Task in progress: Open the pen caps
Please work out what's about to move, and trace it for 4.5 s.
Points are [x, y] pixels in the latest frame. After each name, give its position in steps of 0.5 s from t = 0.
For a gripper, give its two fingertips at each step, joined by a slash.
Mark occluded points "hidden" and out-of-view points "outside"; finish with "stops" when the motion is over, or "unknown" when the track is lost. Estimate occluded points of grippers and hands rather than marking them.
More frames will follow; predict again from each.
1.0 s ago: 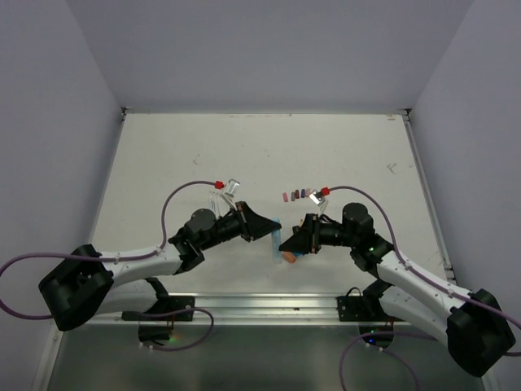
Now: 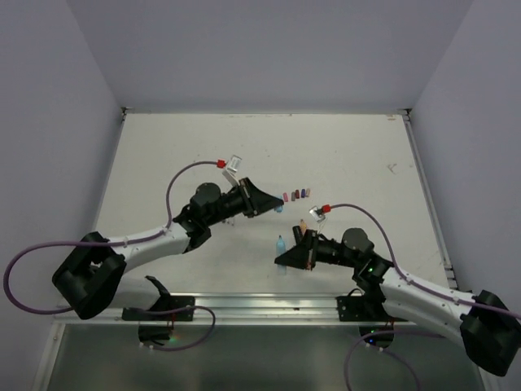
light blue highlighter body: [281, 254] [292, 256] [319, 229] stops
light blue highlighter cap: [278, 204] [271, 197] [269, 252] [275, 263] [281, 265] stops
robot's left gripper: [280, 200]/[281, 200] [271, 191]/[272, 190] [271, 250]/[273, 249] [278, 260]/[280, 259] [282, 261]/[285, 260] [279, 260]/[287, 256] [266, 257]/[275, 253] [254, 259]/[267, 254] [247, 252]/[259, 247] [243, 252]/[246, 252]
robot's right gripper: [275, 260]/[276, 260] [282, 257]/[284, 257] [319, 230]/[322, 230] [321, 230]/[324, 229] [318, 228]/[320, 228] [315, 230]/[318, 229] [313, 232]/[317, 232] [309, 232]/[323, 231] [308, 228]/[336, 229] [312, 252]/[334, 258]

